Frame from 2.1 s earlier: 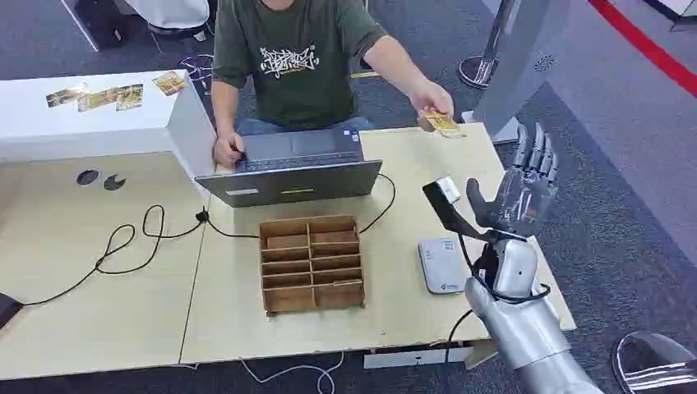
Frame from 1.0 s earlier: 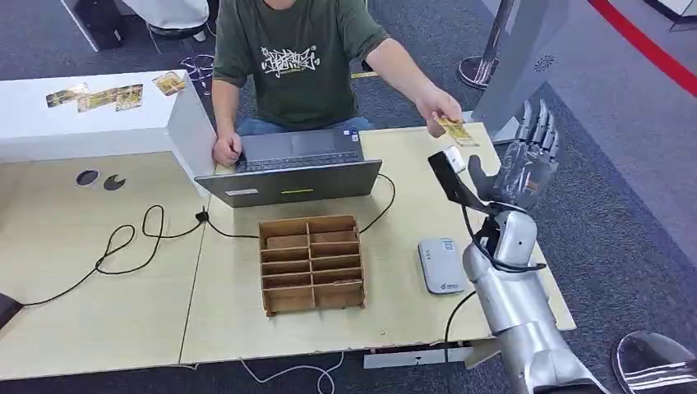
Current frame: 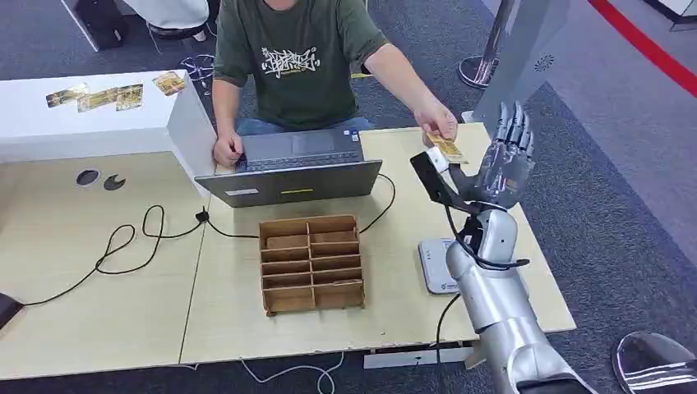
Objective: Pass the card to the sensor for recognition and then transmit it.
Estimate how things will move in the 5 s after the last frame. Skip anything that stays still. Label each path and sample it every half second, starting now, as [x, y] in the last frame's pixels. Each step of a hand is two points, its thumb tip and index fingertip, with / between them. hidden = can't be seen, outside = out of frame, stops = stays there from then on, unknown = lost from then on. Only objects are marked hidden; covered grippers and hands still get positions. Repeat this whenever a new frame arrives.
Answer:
gold card: [446, 147] [457, 144] [467, 139] [473, 150] [441, 160] [449, 174] [461, 198] [464, 218] [463, 234] [463, 248] [463, 249]
robot hand: [453, 165]/[503, 104] [461, 157]/[499, 114] [474, 148]/[485, 137] [478, 158]/[489, 149] [454, 167]/[462, 161] [462, 180]/[470, 175] [474, 205]/[481, 199] [476, 224]/[485, 220] [476, 242]/[485, 236] [476, 256]/[485, 250] [475, 259]/[484, 251]
human hand on the right: [446, 136]/[435, 138] [453, 135]/[443, 139] [457, 135]/[450, 143] [379, 156]/[387, 167] [379, 159]/[388, 172] stops

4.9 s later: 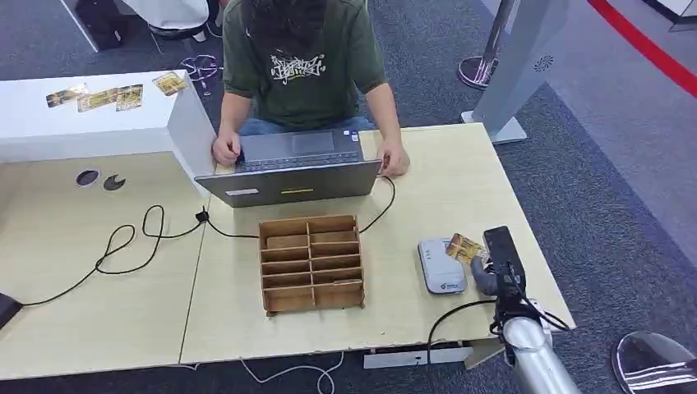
gold card: [464, 249] [458, 248] [463, 246] [474, 246] [476, 238] [477, 223] [474, 236] [464, 242] [455, 245] [455, 249] [465, 254]
robot hand: [476, 259]/[485, 251] [472, 258]/[480, 250] [477, 255]/[485, 248] [487, 256]/[495, 249] [488, 249]/[496, 242] [487, 237]/[495, 231] [487, 249]/[495, 243] [479, 251]/[486, 245] [469, 251]/[477, 245] [469, 256]/[477, 248] [479, 261]/[486, 254]
human hand on the right: [382, 160]/[387, 174] [382, 160]/[387, 174] [382, 160]/[387, 174] [382, 160]/[387, 174] [382, 160]/[387, 173] [388, 158]/[391, 169] [412, 151]/[410, 160] [411, 165]/[414, 172] [403, 167]/[408, 175] [391, 170]/[397, 178] [391, 170]/[397, 178]

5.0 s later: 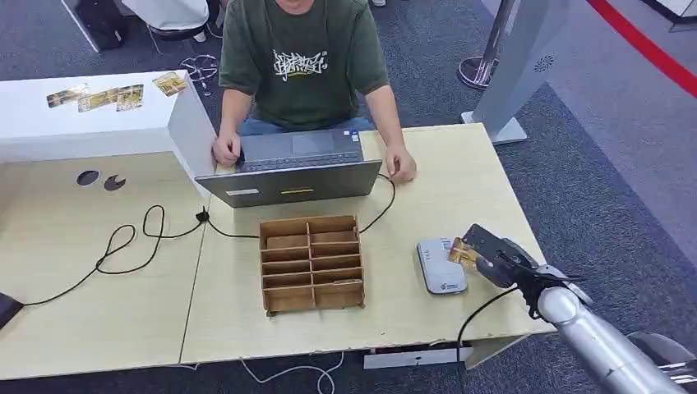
gold card: [465, 254] [474, 254] [470, 232] [469, 193] [446, 148] [433, 101] [426, 76] [417, 78] [207, 49] [169, 84] [166, 86]
robot hand: [479, 261]/[486, 254] [485, 262]/[491, 255] [479, 246]/[488, 236] [473, 208]/[485, 198] [449, 164]/[464, 152] [435, 119]/[451, 105] [427, 95]/[442, 77] [415, 103]/[441, 81] [407, 112]/[448, 57] [431, 137]/[468, 75] [448, 175]/[487, 97]
human hand on the right: [391, 170]/[397, 178] [391, 170]/[397, 178] [391, 170]/[397, 178] [402, 157]/[408, 163] [415, 129]/[422, 133] [419, 93]/[428, 91] [414, 73]/[425, 66] [404, 71]/[413, 64] [224, 51]/[221, 46] [186, 76]/[181, 86] [353, 132]/[359, 140]

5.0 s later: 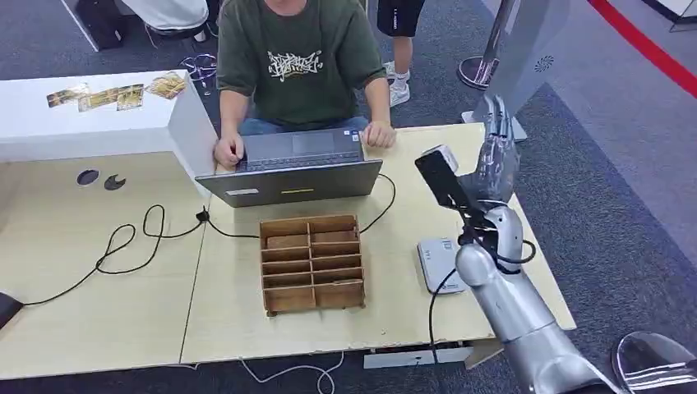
robot hand: [449, 177]/[488, 98] [456, 216]/[498, 133] [463, 237]/[507, 163] [485, 277]/[529, 211] [503, 319]/[539, 247] [494, 344]/[519, 267] [484, 366]/[499, 287] [445, 357]/[462, 290] [397, 331]/[412, 264] [387, 325]/[403, 256] [373, 323]/[387, 249]

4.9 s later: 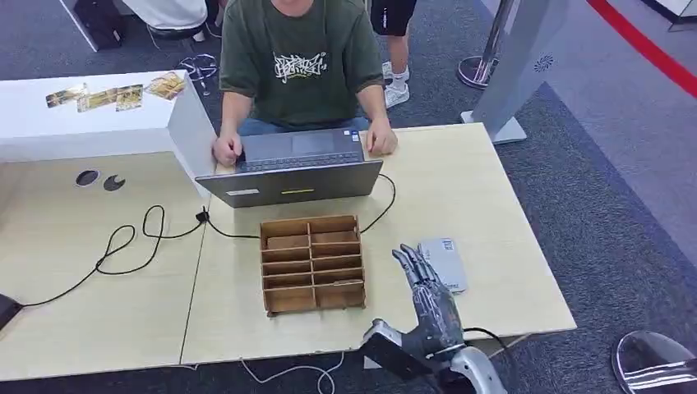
robot hand: [379, 327]/[393, 251] [356, 312]/[370, 243] [344, 313]/[362, 244] [347, 308]/[350, 246] [355, 317]/[344, 260] [354, 313]/[343, 256] [353, 310]/[342, 253] [352, 308]/[342, 249] [353, 307]/[343, 247] stops

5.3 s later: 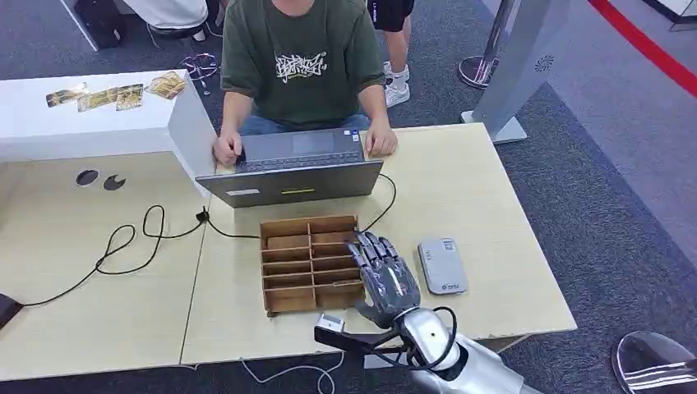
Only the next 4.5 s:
robot hand: [358, 306]/[350, 245] [363, 306]/[345, 242] [367, 299]/[354, 238] [360, 303]/[358, 239] [354, 306]/[363, 240] [347, 309]/[364, 241] [340, 309]/[352, 243] [337, 309]/[344, 245] [340, 309]/[342, 247] [344, 309]/[340, 249]

